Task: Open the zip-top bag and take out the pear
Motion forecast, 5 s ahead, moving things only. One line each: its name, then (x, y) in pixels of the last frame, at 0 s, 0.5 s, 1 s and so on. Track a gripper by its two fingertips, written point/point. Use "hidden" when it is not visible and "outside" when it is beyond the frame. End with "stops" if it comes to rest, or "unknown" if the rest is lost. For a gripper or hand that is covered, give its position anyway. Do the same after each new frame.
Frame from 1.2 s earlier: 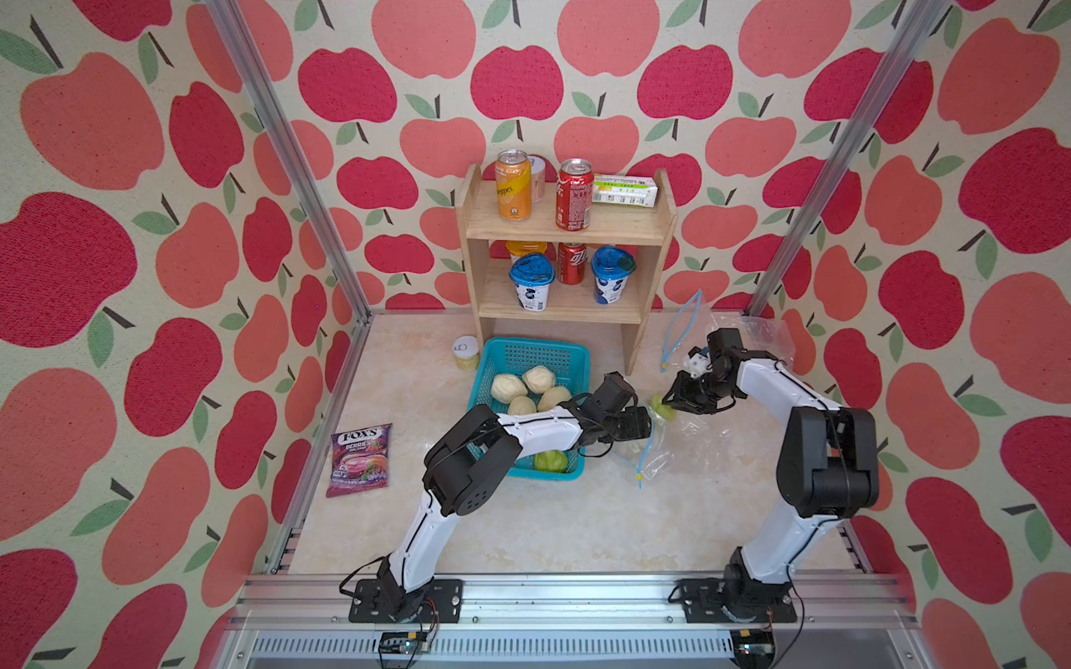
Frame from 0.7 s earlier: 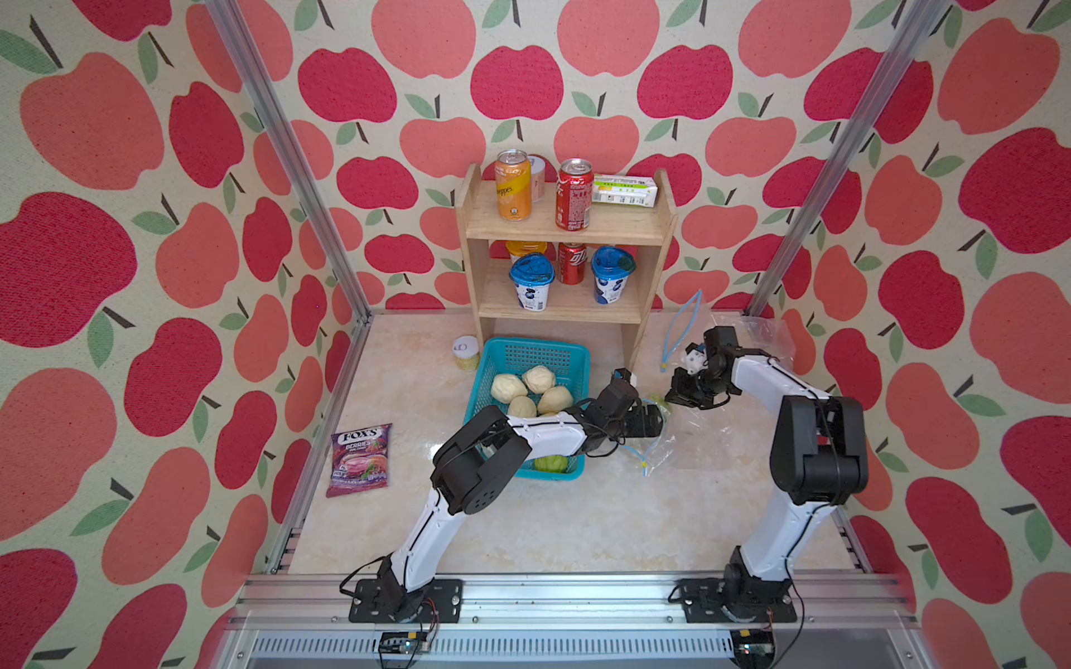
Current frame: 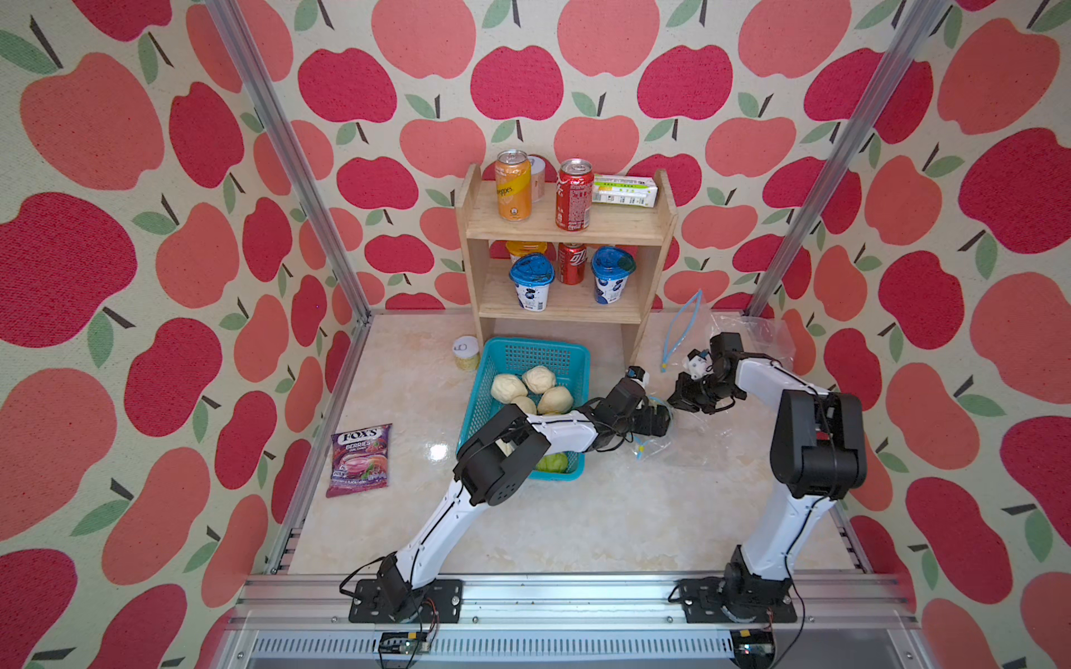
robot's left gripper: (640, 413)/(672, 417) (634, 420)/(655, 421) (644, 420)/(663, 421) (648, 418)/(667, 419) (645, 422)/(664, 423) (643, 426)/(665, 427) (642, 430)/(664, 431) (632, 436)/(656, 438) (631, 439)/(649, 439) (634, 438)/(644, 439) (642, 428)/(648, 429)
robot's right gripper: (669, 402)/(669, 402) (680, 417)/(680, 417) (681, 407)/(701, 421) (710, 407)/(745, 427) (735, 423)/(735, 423) (735, 421)/(735, 421) (731, 418)/(731, 419) stops

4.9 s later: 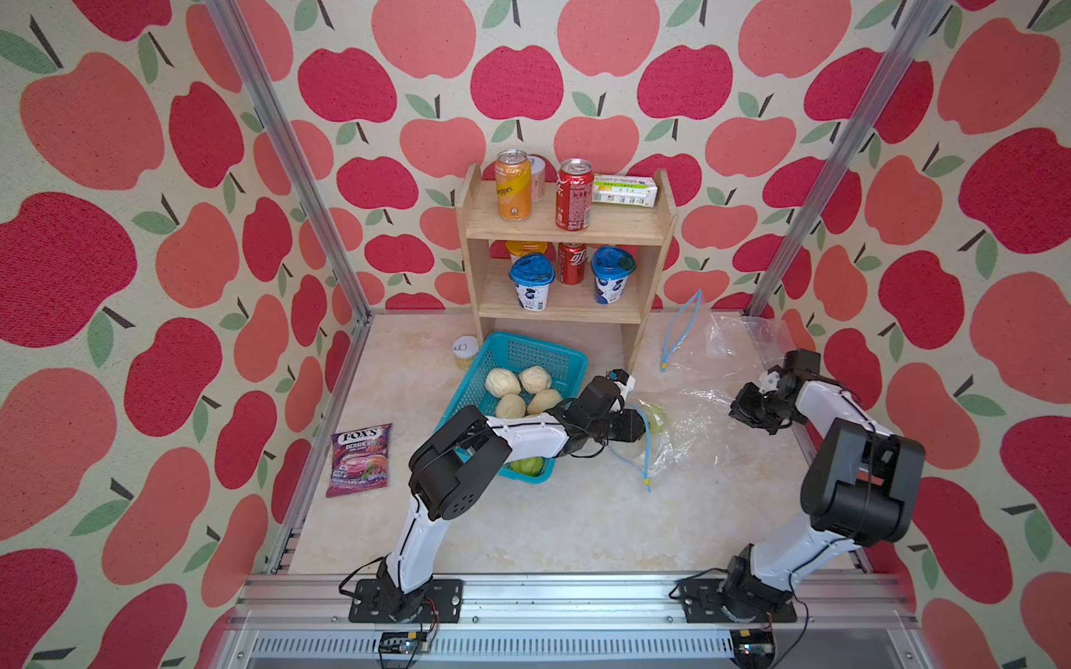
green pear: (651, 420) (643, 425) (639, 428) hidden hidden (641, 404) (594, 383) (524, 367) (522, 396) stops
clear zip-top bag with blue seal: (684, 432) (687, 432) (688, 431) (688, 430) (688, 428) (688, 419) (676, 413) (654, 413) stops
robot's left gripper: (643, 426)/(649, 427) (635, 437)/(649, 438) (626, 440)/(654, 446) (626, 435)/(649, 442) (629, 436)/(639, 440) (632, 428)/(642, 429) (588, 397)/(597, 398) (509, 383)/(524, 383) (453, 379)/(493, 384) (404, 435)/(446, 432) (401, 420)/(443, 418)
robot's right gripper: (734, 413)/(734, 413) (733, 412)/(734, 412) (732, 411)/(733, 411) (731, 410)/(731, 410) (731, 409)/(731, 410) (735, 399)/(735, 399) (728, 374)/(746, 390) (684, 375)/(716, 386) (691, 391)/(727, 398) (688, 403)/(724, 408) (680, 397)/(717, 400)

